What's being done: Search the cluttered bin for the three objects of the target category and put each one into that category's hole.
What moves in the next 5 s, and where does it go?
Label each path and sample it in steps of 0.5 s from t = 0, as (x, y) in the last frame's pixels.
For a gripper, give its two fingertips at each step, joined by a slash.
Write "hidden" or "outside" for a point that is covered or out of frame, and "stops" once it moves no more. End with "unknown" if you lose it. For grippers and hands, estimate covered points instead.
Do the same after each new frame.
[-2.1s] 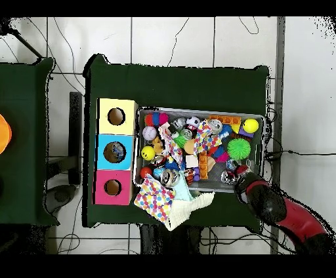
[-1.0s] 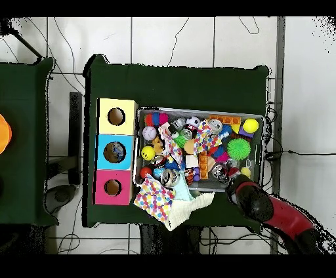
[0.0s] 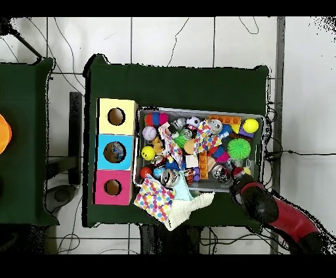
gripper: (235, 166)/(240, 173) (235, 163)/(239, 170) (232, 159)/(236, 165) (229, 158)/(234, 164) (229, 159)/(234, 164) (230, 162)/(232, 164) (232, 164)/(232, 165) (237, 169)/(237, 169) (246, 172)/(246, 172) (247, 169)/(252, 177) (246, 169)/(251, 177)

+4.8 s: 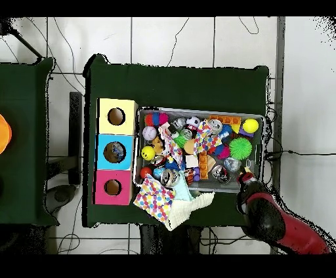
gripper: (246, 169)/(251, 177) (243, 168)/(248, 175) (229, 168)/(234, 175) (219, 164)/(223, 171) (221, 158)/(226, 165) (228, 152)/(233, 159) (235, 149)/(240, 156) (236, 148)/(242, 155) (239, 148)/(244, 155) (243, 148)/(249, 155) (244, 149)/(249, 156)

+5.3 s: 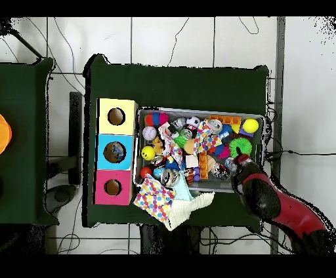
gripper: (242, 151)/(247, 158) (234, 154)/(239, 161) (231, 154)/(236, 161) (230, 153)/(234, 160) (225, 152)/(230, 159) (222, 152)/(227, 159) (224, 149)/(229, 156) (230, 147)/(235, 154) (233, 152)/(239, 159) (236, 155)/(242, 162) (235, 156)/(240, 163)

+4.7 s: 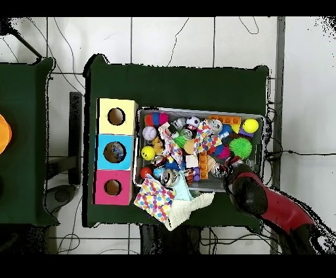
crushed clear plastic bottle: (233, 165) (237, 163) (241, 159) (244, 157) (244, 158) (242, 160) (241, 160) hidden hidden (241, 160) (241, 160)
green spiky ball: (240, 148) (241, 148) (244, 145) stops
gripper: (236, 155)/(242, 162) (231, 158)/(236, 165) (234, 154)/(237, 158) (242, 155)/(242, 155) (243, 155)/(243, 155) (246, 158)/(246, 158) (248, 152)/(251, 156) (246, 149)/(252, 158) (244, 150)/(249, 159) (234, 151)/(239, 159) (229, 151)/(234, 159)

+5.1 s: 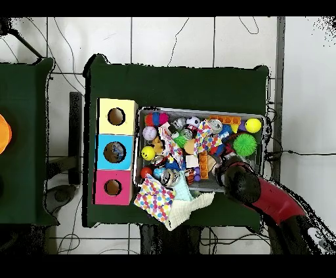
gripper: (229, 151)/(234, 159) (231, 145)/(236, 153) (237, 139)/(243, 147) (239, 135)/(245, 143) (236, 137)/(242, 145) (240, 134)/(246, 142) (245, 132)/(251, 140) (251, 139)/(256, 147) (252, 146)/(257, 154) (247, 150)/(252, 157) (239, 149)/(245, 157)

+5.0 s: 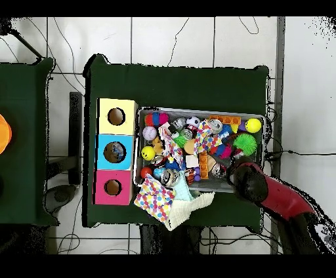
gripper: (239, 149)/(245, 157) (231, 152)/(237, 159) (227, 155)/(233, 162) (235, 155)/(243, 162) (251, 152)/(258, 159) (260, 154)/(266, 162) (261, 150)/(267, 158) (253, 146)/(259, 154) (251, 144)/(257, 152) (250, 144)/(256, 152) (242, 150)/(248, 157)

